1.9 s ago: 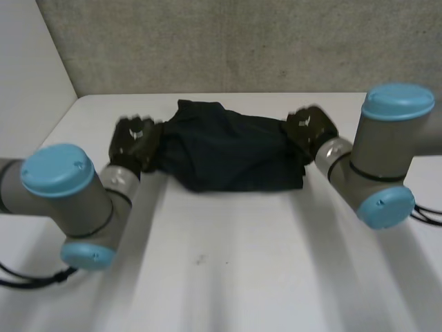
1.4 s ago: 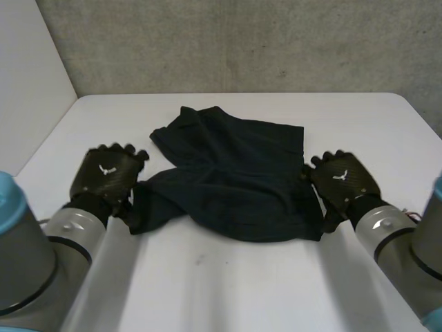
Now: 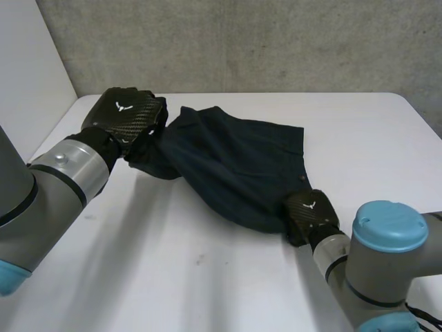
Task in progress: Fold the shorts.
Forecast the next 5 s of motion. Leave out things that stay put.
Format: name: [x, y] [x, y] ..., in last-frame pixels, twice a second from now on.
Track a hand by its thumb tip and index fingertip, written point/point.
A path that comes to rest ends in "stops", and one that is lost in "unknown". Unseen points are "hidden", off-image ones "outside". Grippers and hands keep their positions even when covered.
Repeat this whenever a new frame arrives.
dark shorts: [228, 166] [235, 185] [245, 224] [247, 218] [240, 190] [234, 162] [233, 173] [238, 221] [234, 241] [230, 243] [230, 243]
left robot hand: [156, 147]/[166, 123] [142, 206]/[152, 185] [136, 271]/[149, 247] [141, 256]/[158, 227] [146, 222]/[158, 191] [151, 188]/[158, 154] [152, 212]/[160, 190] [139, 268]/[153, 230] [159, 232]/[175, 178] [193, 172]/[209, 144] [192, 179]/[208, 162]
right robot hand: [289, 232]/[283, 210] [306, 230]/[291, 206] [319, 272]/[296, 246] [326, 264]/[303, 227] [314, 225]/[295, 191] [302, 187]/[288, 156] [300, 210]/[286, 188] [317, 280]/[297, 258] [320, 299]/[300, 274] [317, 298]/[297, 271] [315, 298]/[293, 272]

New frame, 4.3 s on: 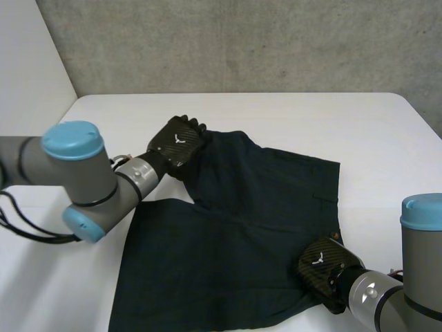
dark shorts: [230, 243] [230, 243] [228, 242] [226, 241] [229, 234] [232, 225] [236, 216] [251, 213] [264, 210] [269, 207] [274, 204]
left robot hand: [192, 170]/[207, 136] [195, 176]/[211, 156] [181, 184]/[195, 167] [162, 192]/[173, 175] [155, 232]/[169, 203] [151, 279]/[169, 237] [148, 326]/[169, 271] [174, 226]/[190, 184] [195, 150]/[205, 117] [192, 175]/[201, 128] [188, 200]/[197, 140]
right robot hand: [318, 297]/[298, 270] [316, 298]/[294, 272] [315, 299]/[293, 273] [314, 300]/[292, 276] [317, 285]/[297, 259] [320, 266]/[304, 237] [323, 248]/[310, 216] [333, 225]/[321, 200] [343, 207]/[331, 187] [352, 214]/[340, 190] [361, 221]/[349, 193]

